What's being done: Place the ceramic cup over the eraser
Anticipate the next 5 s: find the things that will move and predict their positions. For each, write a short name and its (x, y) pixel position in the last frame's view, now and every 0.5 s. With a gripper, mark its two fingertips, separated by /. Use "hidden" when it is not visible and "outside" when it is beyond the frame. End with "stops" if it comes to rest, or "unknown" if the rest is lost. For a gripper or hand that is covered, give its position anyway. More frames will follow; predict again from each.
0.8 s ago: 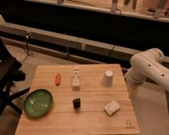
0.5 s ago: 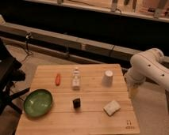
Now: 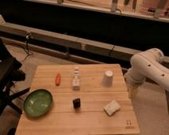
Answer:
robot's right gripper: (131, 98)/(126, 79) (131, 98)/(126, 79) (131, 98)/(126, 79) (131, 97)/(126, 78) (131, 95)/(126, 76) (130, 93)/(126, 75) (130, 91)/(126, 73) (129, 90)/(125, 72) (129, 88)/(124, 71) (128, 86)/(123, 70) (127, 86)/(122, 69)

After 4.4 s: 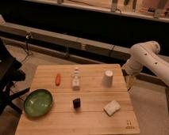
robot's right gripper: (128, 87)/(124, 70) (128, 86)/(123, 69) (127, 84)/(122, 68) (126, 84)/(121, 68) (125, 83)/(120, 68) (124, 83)/(119, 68) (123, 82)/(118, 68) (122, 82)/(117, 68) (121, 82)/(116, 68) (120, 82)/(115, 68) (120, 82)/(114, 68)

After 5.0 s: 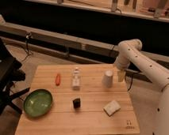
robot's right gripper: (120, 82)/(114, 68) (119, 82)/(114, 68) (118, 82)/(113, 68) (118, 82)/(112, 69) (117, 82)/(112, 69) (117, 82)/(111, 69) (117, 82)/(111, 69) (116, 82)/(110, 69) stops

